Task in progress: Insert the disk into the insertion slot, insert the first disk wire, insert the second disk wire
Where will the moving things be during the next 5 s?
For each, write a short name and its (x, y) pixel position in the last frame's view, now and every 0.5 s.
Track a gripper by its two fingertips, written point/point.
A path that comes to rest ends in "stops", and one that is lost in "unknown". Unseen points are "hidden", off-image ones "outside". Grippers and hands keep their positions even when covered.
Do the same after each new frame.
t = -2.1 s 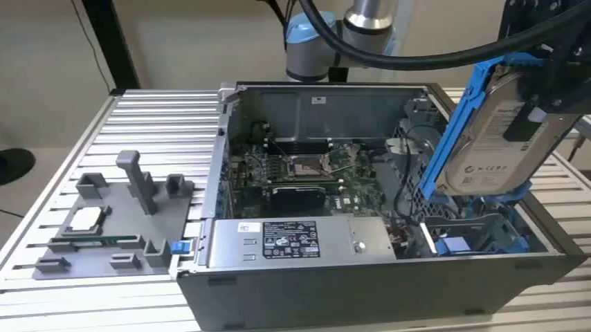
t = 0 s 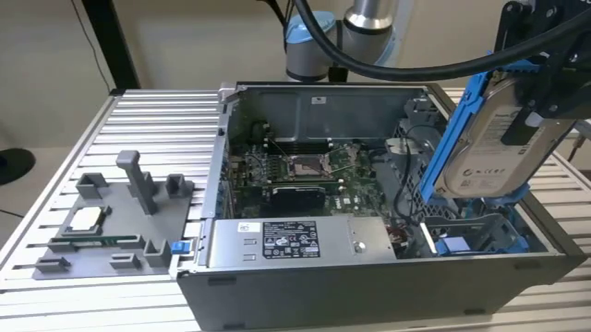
hard disk in blue caddy: (497, 134) (496, 136) (494, 139) (493, 141) (492, 143) (492, 143) (492, 143) (493, 144) (495, 147) (496, 150) (497, 153)
gripper: (504, 133)/(504, 133) (503, 136)/(503, 136) (501, 139)/(501, 139) (501, 141)/(501, 141) (500, 143)/(500, 143) (500, 143)/(500, 143) (500, 143)/(500, 143) (500, 143)/(500, 143) (503, 147)/(503, 147) stops

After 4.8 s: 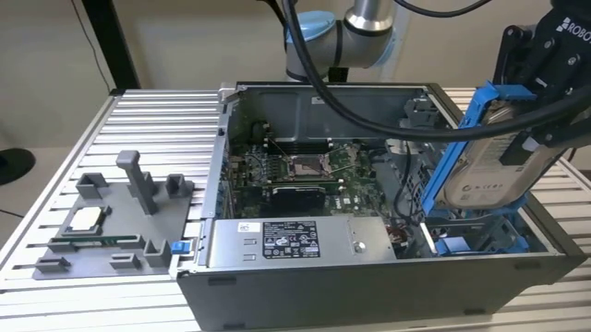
hard disk in blue caddy: (496, 151) (498, 155) (498, 159) (497, 164) (496, 169) (495, 174) (494, 179) (490, 185) (488, 189) (485, 193) (482, 196)
gripper: (503, 151)/(503, 151) (506, 153)/(506, 153) (510, 159)/(510, 159) (513, 164)/(513, 164) (513, 168)/(513, 168) (512, 172)/(512, 172) (511, 176)/(511, 176) (508, 181)/(508, 181) (506, 184)/(506, 184) (504, 186)/(504, 186) (501, 189)/(501, 189)

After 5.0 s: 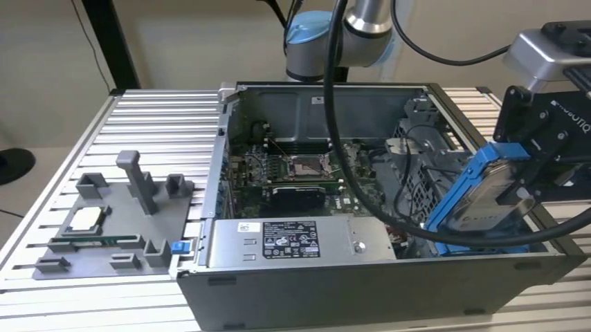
hard disk in blue caddy: (482, 196) (479, 201) (477, 206) (475, 210) (471, 220) (465, 233) (463, 238) stops
gripper: (501, 189)/(501, 189) (496, 194)/(496, 194) (493, 200)/(493, 200) (489, 204)/(489, 204) (488, 205)/(488, 205) (479, 167)/(517, 230) (485, 157)/(526, 221) (477, 149)/(515, 209) (470, 149)/(508, 204) (466, 149)/(505, 202) (466, 152)/(507, 204)

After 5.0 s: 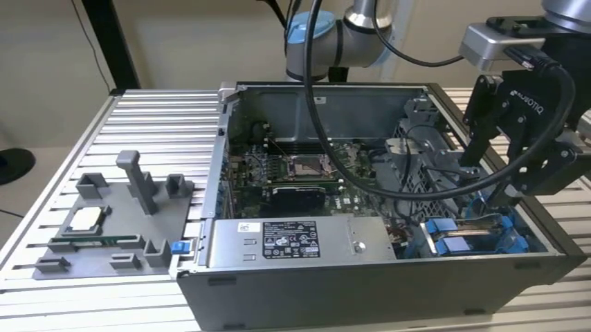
gripper: (466, 152)/(507, 204) (466, 152)/(507, 204) (465, 151)/(506, 203) (462, 146)/(500, 195) (460, 146)/(497, 195) (459, 147)/(496, 196) stops

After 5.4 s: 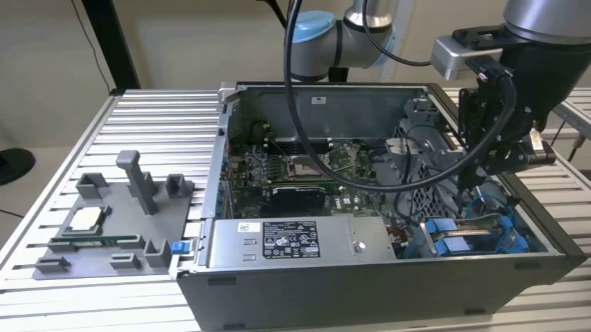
gripper: (457, 148)/(493, 197) (458, 147)/(493, 196) (458, 147)/(493, 195) (458, 146)/(493, 195) (470, 176)/(470, 176) (470, 176)/(470, 176) (470, 176)/(470, 176) (471, 177)/(471, 177) (476, 181)/(476, 181) (483, 185)/(483, 185) (488, 190)/(488, 190)

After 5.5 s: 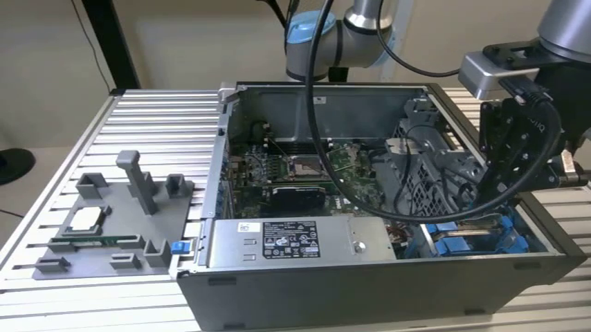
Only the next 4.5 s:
gripper: (489, 192)/(489, 192) (490, 192)/(490, 192) (489, 192)/(489, 192) (489, 194)/(489, 194) (489, 196)/(489, 196) (491, 197)/(491, 197) (498, 198)/(498, 198) (499, 200)/(499, 200) (497, 202)/(497, 202) (496, 203)/(496, 203)

